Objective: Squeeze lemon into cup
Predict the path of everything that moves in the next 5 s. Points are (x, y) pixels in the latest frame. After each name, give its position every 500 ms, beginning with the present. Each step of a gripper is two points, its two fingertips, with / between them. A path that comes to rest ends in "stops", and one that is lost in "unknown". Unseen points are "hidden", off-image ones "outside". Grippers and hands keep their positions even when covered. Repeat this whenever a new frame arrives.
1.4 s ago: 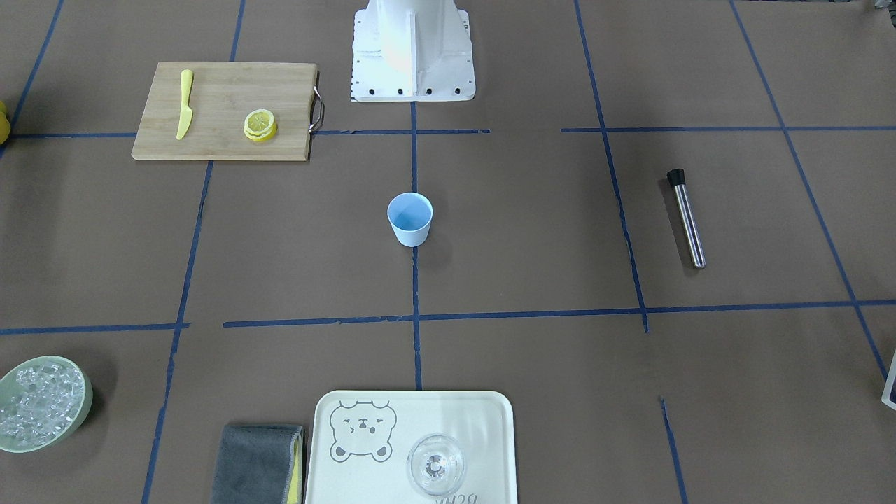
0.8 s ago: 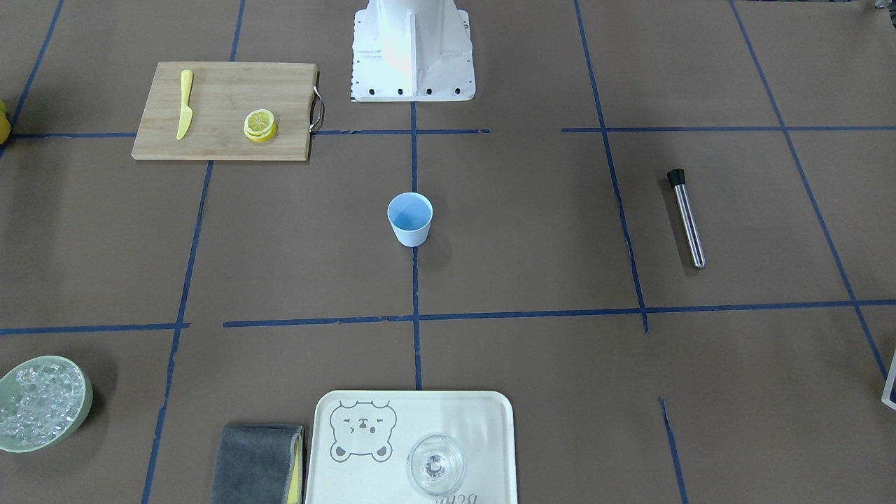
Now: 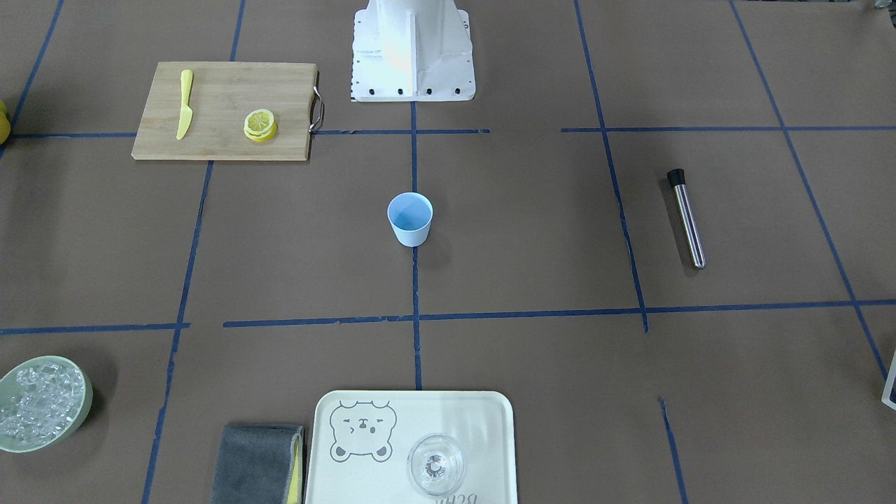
robot's right gripper: outside outside (27, 225)/outside (148, 189)/(99, 197) (248, 146)/(204, 148) (275, 134)/(233, 133) (277, 129)/(234, 126) (279, 125)/(237, 122) stops

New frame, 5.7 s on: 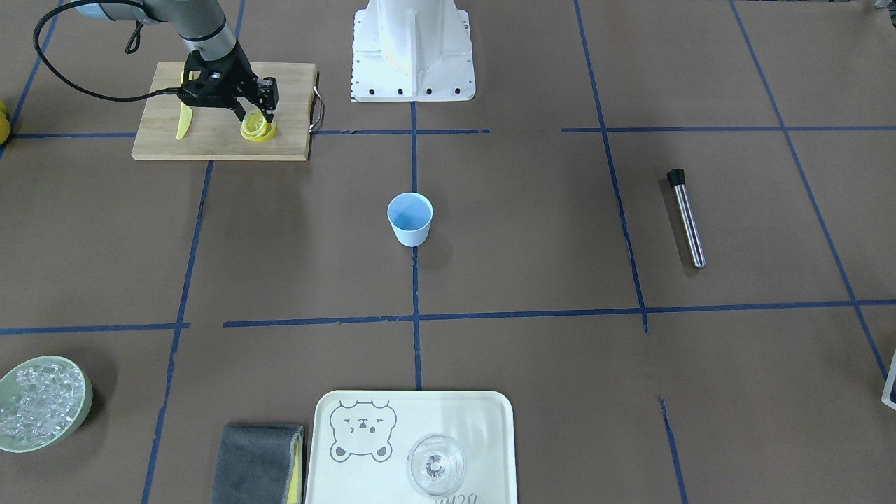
lemon slice: (253, 120) (252, 118) (262, 120) (278, 124) (320, 149) (365, 177) (398, 197) (405, 208) (407, 217) stops
robot's left gripper: outside outside outside outside outside outside outside outside outside/(859, 178) (817, 226)/(770, 214) (753, 239)/(708, 234)
robot's right gripper: (269, 120)/(244, 118) (266, 115)/(242, 114) (266, 113)/(242, 112) (287, 117)/(262, 117) (345, 151)/(318, 150) (398, 182)/(369, 180) (419, 200)/(388, 197) (419, 205)/(383, 201) (402, 206)/(361, 201) (290, 220)/(247, 217) (217, 223)/(170, 222)

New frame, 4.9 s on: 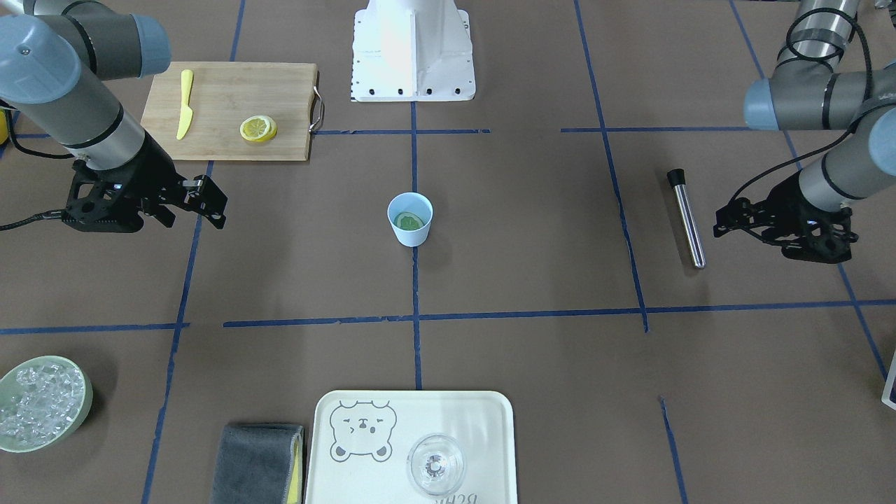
steel muddler with black tip: (686, 218) (686, 218) (680, 214) (673, 210) (628, 197) (515, 169) (461, 164) (434, 170) (412, 178) (412, 193) (412, 199)
robot's left gripper: (763, 239)/(718, 232) (729, 244)/(686, 238) (711, 244)/(677, 240) (695, 243)/(681, 241) (649, 225)/(633, 220) (530, 182)/(514, 172) (434, 170)/(420, 155) (412, 162)/(398, 149) (416, 173)/(401, 161) (414, 191)/(400, 180) (412, 198)/(399, 188)
robot's right gripper: (221, 224)/(175, 222) (214, 223)/(167, 222) (214, 223)/(167, 222) (215, 223)/(168, 222) (215, 222)/(164, 221) (201, 220)/(148, 218) (181, 223)/(127, 221) stops

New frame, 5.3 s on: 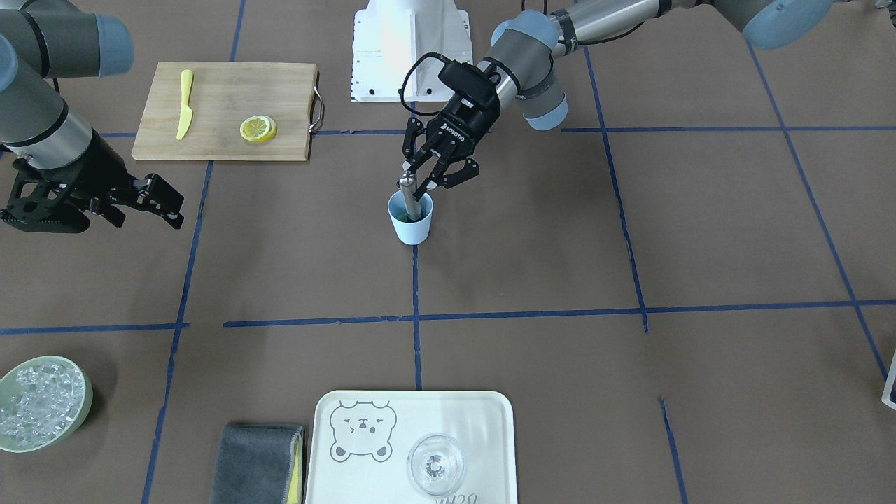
steel muddler with black tip: (412, 203) (411, 188) (410, 173) (462, 220) (532, 252) (610, 240) (694, 206) (715, 209) (718, 217) (715, 222) (711, 228)
robot's left gripper: (411, 197)/(398, 187) (403, 180)/(389, 169) (407, 148)/(391, 137) (448, 211)/(431, 202) (539, 266)/(522, 256) (641, 255)/(625, 249) (717, 227)/(701, 225) (733, 228)/(719, 228) (733, 244)/(718, 244) (726, 250)/(712, 250) (722, 251)/(708, 251)
robot's right gripper: (178, 223)/(125, 222) (180, 224)/(126, 222) (179, 224)/(125, 222) (177, 223)/(123, 221) (176, 223)/(122, 221) (176, 223)/(122, 222) (171, 224)/(117, 222) (94, 222)/(40, 220) (6, 212)/outside outside outside

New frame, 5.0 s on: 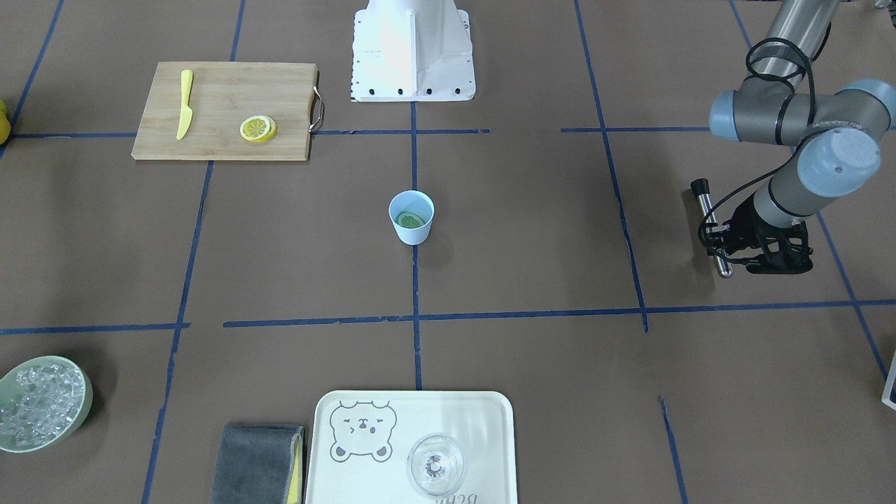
robot's left gripper: (722, 251)/(708, 251) (729, 250)/(705, 250) (751, 249)/(703, 245) (841, 245)/(789, 233) outside/(884, 210) outside outside outside stops

